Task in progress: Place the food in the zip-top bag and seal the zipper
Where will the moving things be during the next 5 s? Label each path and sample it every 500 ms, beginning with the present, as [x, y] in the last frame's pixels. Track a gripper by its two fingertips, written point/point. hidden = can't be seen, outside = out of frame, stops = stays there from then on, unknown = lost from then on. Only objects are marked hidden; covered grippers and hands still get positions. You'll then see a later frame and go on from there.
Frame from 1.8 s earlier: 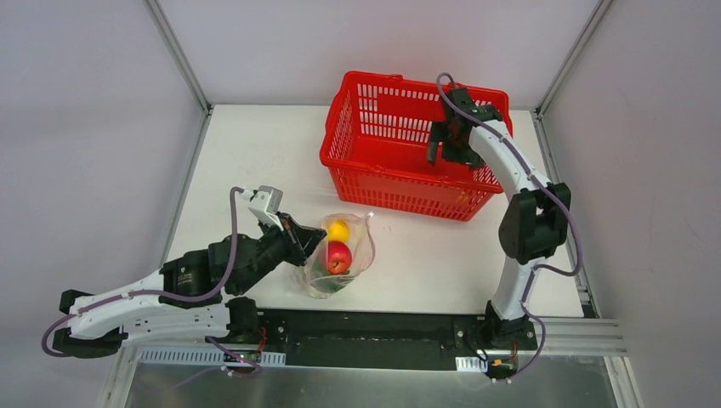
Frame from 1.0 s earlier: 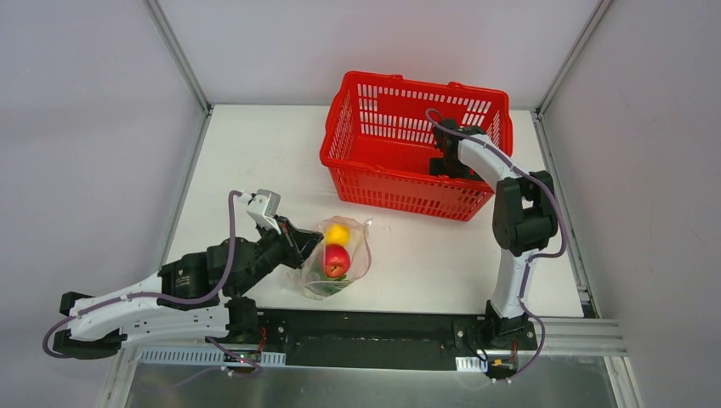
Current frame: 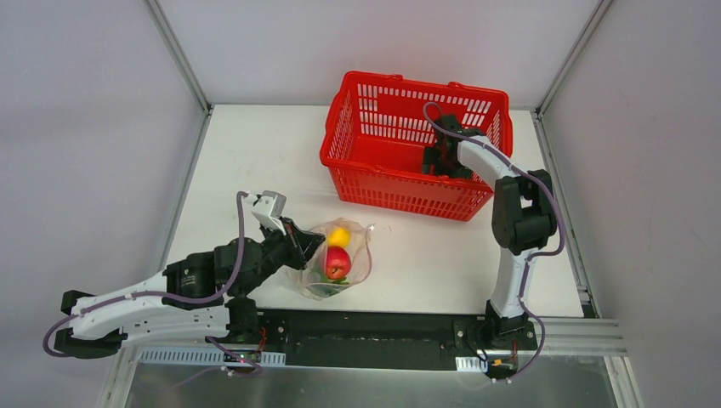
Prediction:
clear zip-top bag: [336, 258] [339, 259] [342, 256] [344, 255] [344, 254] [342, 253] [339, 250] [337, 250] [335, 251] [343, 245] [344, 234]
orange peach: hidden hidden [442, 145] [422, 170] [395, 201] [364, 233] [349, 251] [344, 258] [342, 261] [336, 265] [337, 252]
red apple: [337, 263] [339, 264] [342, 262] [344, 260] [345, 259] [344, 258] [340, 254] [338, 250] [336, 250] [340, 248] [342, 238]
yellow lemon: [339, 238] [341, 239] [342, 236] [343, 234] [343, 233] [341, 230] [339, 228] [336, 227] [336, 229] [348, 226] [351, 216]
pale vegetable with green leaves: [323, 283] [324, 283] [324, 280] [325, 279] [325, 278] [323, 277] [320, 274] [319, 273] [317, 273] [328, 260] [331, 253]
robot's left gripper: [324, 234]/[324, 234] [330, 234]/[330, 234] [339, 232]/[339, 232] [343, 231]/[343, 231] [344, 230]/[344, 230] [345, 227]/[345, 227] [337, 224]/[337, 224] [334, 224]/[334, 224] [329, 226]/[329, 226] [302, 220]/[330, 236] [312, 242]/[330, 277]
robot's right gripper: [429, 187]/[456, 190] [427, 174]/[453, 179] [431, 141]/[457, 147] [416, 164]/[433, 166] [385, 210]/[396, 202] [354, 251]/[368, 232] [341, 246]/[363, 224] [347, 241]/[369, 218] [361, 237]/[370, 231] [361, 234]/[361, 234] [362, 214]/[362, 214]

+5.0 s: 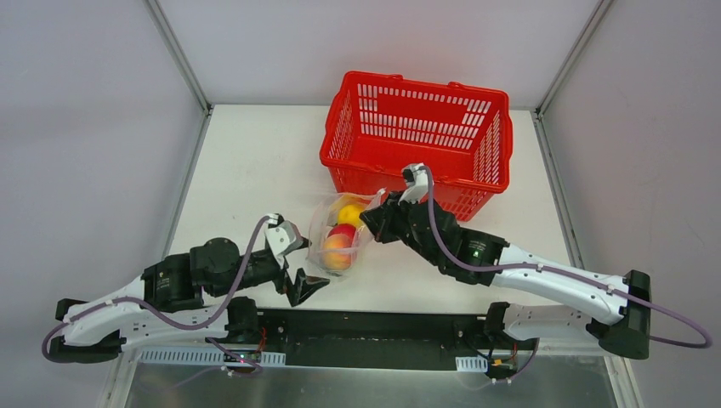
clear zip-top bag: [344, 233] [346, 231] [358, 253] [340, 259] [340, 258] [342, 260] [342, 260] [341, 254] [340, 249] [335, 259] [340, 263]
orange peach: [337, 251] [335, 246] [340, 256] [317, 260] [318, 260] [316, 263] [315, 265] [318, 254] [316, 251] [311, 257] [315, 261]
red apple: [342, 237] [340, 232] [362, 257] [336, 267] [337, 266] [338, 266] [338, 267] [337, 253] [336, 244] [333, 255] [338, 262]
yellow lemon: [351, 215] [350, 213] [387, 253] [359, 271] [360, 268] [360, 267] [362, 267] [361, 252] [357, 239] [356, 253] [362, 265]
pale vegetable with green leaves: [331, 252] [330, 251] [365, 287] [332, 293] [335, 293] [338, 294] [340, 295] [334, 279] [330, 270] [331, 281] [336, 290]
robot's left gripper: [313, 242]/[330, 278] [324, 243]/[327, 247] [324, 241]/[324, 241] [314, 239]/[314, 239] [311, 238]/[311, 238] [313, 239]/[313, 239] [311, 243]/[311, 243] [313, 242]/[313, 242] [339, 241]/[339, 241] [291, 239]/[291, 239] [304, 239]/[305, 239]
robot's right gripper: [362, 213]/[362, 213] [360, 215]/[360, 215] [373, 215]/[376, 213] [388, 242]/[406, 228] [393, 245]/[408, 230] [378, 237]/[389, 226] [379, 237]/[382, 230] [381, 231]/[381, 231] [389, 215]/[389, 215] [388, 232]/[388, 232] [389, 236]/[390, 235]

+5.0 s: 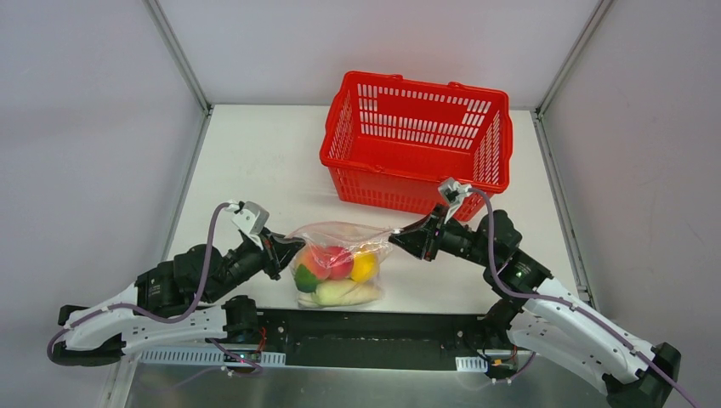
clear zip-top bag: [340, 264] [336, 264] [335, 262] [334, 261] [332, 261] [331, 261] [331, 252] [343, 241] [352, 245] [355, 252] [356, 255]
orange peach: [315, 261] [310, 261] [310, 260] [309, 260] [307, 260] [306, 260] [308, 249] [321, 228] [335, 228] hidden hidden
red apple: [338, 263] [331, 258] [330, 258] [330, 258] [329, 257] [329, 257] [332, 251] [342, 242] [355, 245] [360, 251] [359, 254]
yellow lemon: [363, 266] [356, 260] [355, 260] [355, 260] [354, 259] [354, 259] [358, 257] [362, 263] [372, 271] [378, 275] [380, 277]
pale vegetable with green leaves: [337, 291] [331, 286] [331, 285] [331, 285] [329, 285] [329, 285] [333, 280] [334, 273] [345, 282] [354, 290] [355, 290]
robot's left gripper: [305, 239]/[305, 239] [302, 239]/[302, 239] [301, 238]/[302, 238] [303, 239]/[303, 239] [296, 238]/[296, 238] [296, 239]/[296, 239] [280, 235]/[299, 250] [267, 206]/[297, 234] [329, 191]/[346, 235] [362, 205]/[365, 251] [384, 209]/[383, 247]
robot's right gripper: [389, 236]/[391, 234] [387, 244]/[393, 228] [380, 254]/[384, 231] [380, 240]/[382, 231] [382, 235]/[382, 234] [379, 236]/[380, 232] [381, 228]/[381, 228] [382, 223]/[382, 223] [384, 232]/[384, 232] [384, 244]/[384, 244] [384, 245]/[384, 245]

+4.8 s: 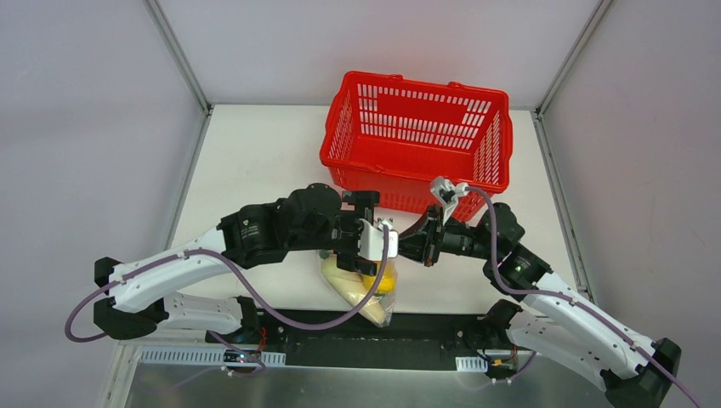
clear zip-top bag: [356, 255] [356, 255] [357, 257] [358, 258] [359, 259] [363, 256] [365, 256] [367, 259] [370, 262] [373, 257] [372, 253]
orange peach: hidden hidden [337, 239] [337, 240] [337, 242] [336, 247] [337, 250] [337, 255] [338, 259] [342, 257] [345, 255]
yellow lemon: [380, 277] [380, 277] [380, 277] [380, 277] [382, 276] [389, 271] [391, 272] [394, 270] [397, 267] [400, 253] [402, 245]
pale vegetable with green leaves: [355, 291] [354, 290] [354, 290] [354, 289] [355, 289] [364, 288] [367, 290] [370, 290] [374, 290] [380, 279] [382, 273]
robot's left gripper: [380, 207]/[378, 251] [389, 223]/[387, 245] [396, 229]/[395, 241] [395, 228]/[394, 233] [393, 230]/[393, 231] [395, 233]/[395, 234] [390, 234]/[390, 236] [379, 232]/[379, 233] [352, 224]/[352, 225] [327, 227]/[328, 229] [302, 234]/[302, 235]
robot's right gripper: [384, 245]/[384, 245] [384, 245]/[384, 245] [384, 245]/[384, 245] [384, 245]/[384, 245] [385, 246]/[388, 236] [382, 242]/[385, 230] [382, 237]/[382, 237] [385, 240]/[385, 240] [390, 238]/[390, 238] [397, 221]/[397, 221] [401, 212]/[401, 212]

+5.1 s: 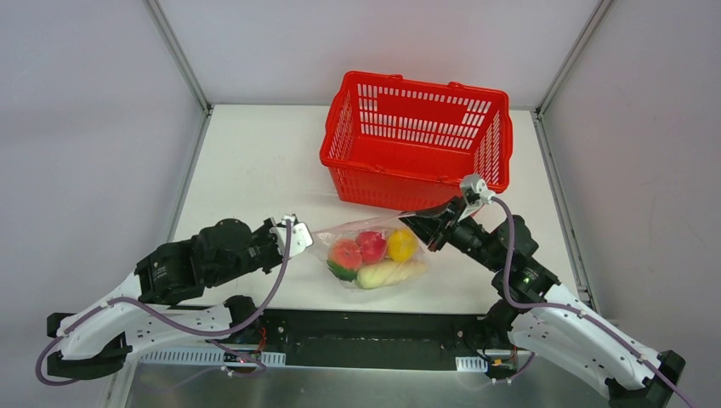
clear zip-top bag: [372, 252] [372, 242] [386, 216] [367, 257] [356, 277] stops
orange peach: [346, 255] [348, 237] [365, 200] [339, 245] [324, 258] stops
red apple: [371, 247] [375, 239] [390, 213] [366, 256] [342, 280] stops
yellow lemon: [402, 245] [405, 247] [417, 232] [387, 273] [370, 293] stops
pale vegetable with green leaves: [382, 273] [380, 267] [397, 242] [394, 259] [381, 266] stops
red plastic basket: [416, 144] [416, 144] [416, 144] [416, 144] [416, 144] [416, 144] [416, 144] [416, 144] [425, 129] stops
robot's left gripper: [297, 234]/[297, 235] [282, 214]/[306, 246] [274, 218]/[305, 242] [254, 218]/[287, 232] [263, 225]/[297, 238] [276, 229]/[309, 242] [264, 226]/[299, 232] [284, 221]/[318, 231] [267, 210]/[302, 213] [241, 205]/[276, 199] [228, 216]/[260, 203]
robot's right gripper: [401, 213]/[401, 213] [399, 209]/[399, 209] [388, 191]/[388, 191] [342, 260]/[350, 243] [357, 271]/[361, 265] [358, 271]/[370, 262] [383, 221]/[408, 210] [396, 193]/[422, 192] [419, 172]/[442, 177] [437, 198]/[462, 204] [467, 194]/[495, 207]

